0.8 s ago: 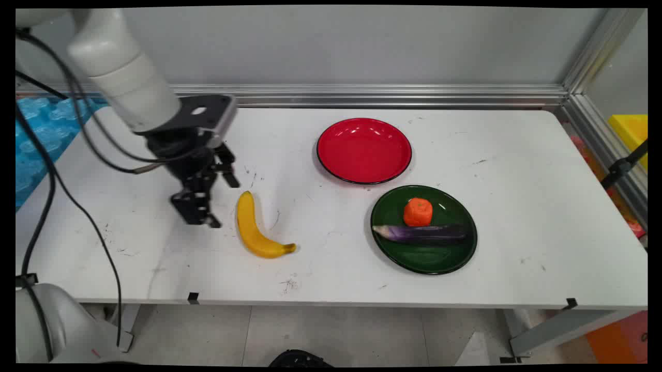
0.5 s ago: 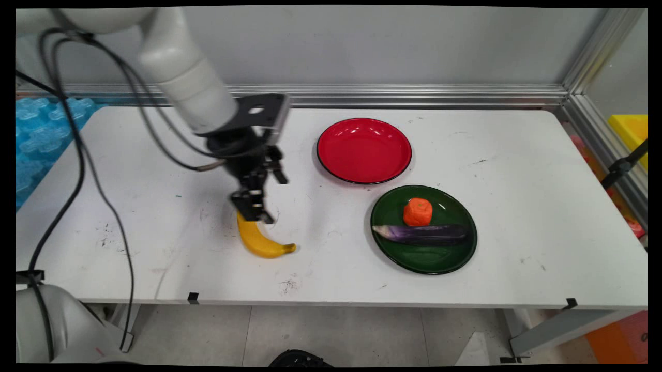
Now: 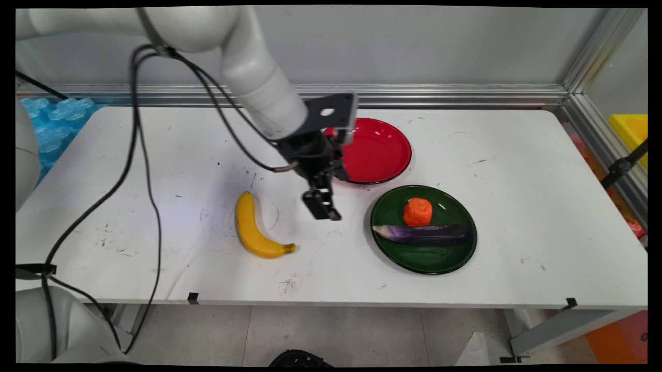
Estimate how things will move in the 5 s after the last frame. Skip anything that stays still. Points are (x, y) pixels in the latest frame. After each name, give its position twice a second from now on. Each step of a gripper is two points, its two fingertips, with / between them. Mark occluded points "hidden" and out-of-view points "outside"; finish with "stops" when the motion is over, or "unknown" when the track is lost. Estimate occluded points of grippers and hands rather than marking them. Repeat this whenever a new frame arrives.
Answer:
purple eggplant: (422, 235) (422, 235) (422, 235) (422, 234) (422, 232) (422, 231) (424, 215) (414, 204) (373, 203) (329, 203) (309, 205)
robot gripper: (336, 218)/(344, 179) (372, 230)/(377, 189) (390, 239)/(392, 206) (401, 245)/(401, 218) (402, 243)/(401, 221) (403, 241)/(400, 224) (403, 226)/(400, 210) (391, 215)/(389, 200) (351, 213)/(352, 197) (307, 211)/(310, 196) (289, 212)/(293, 196)

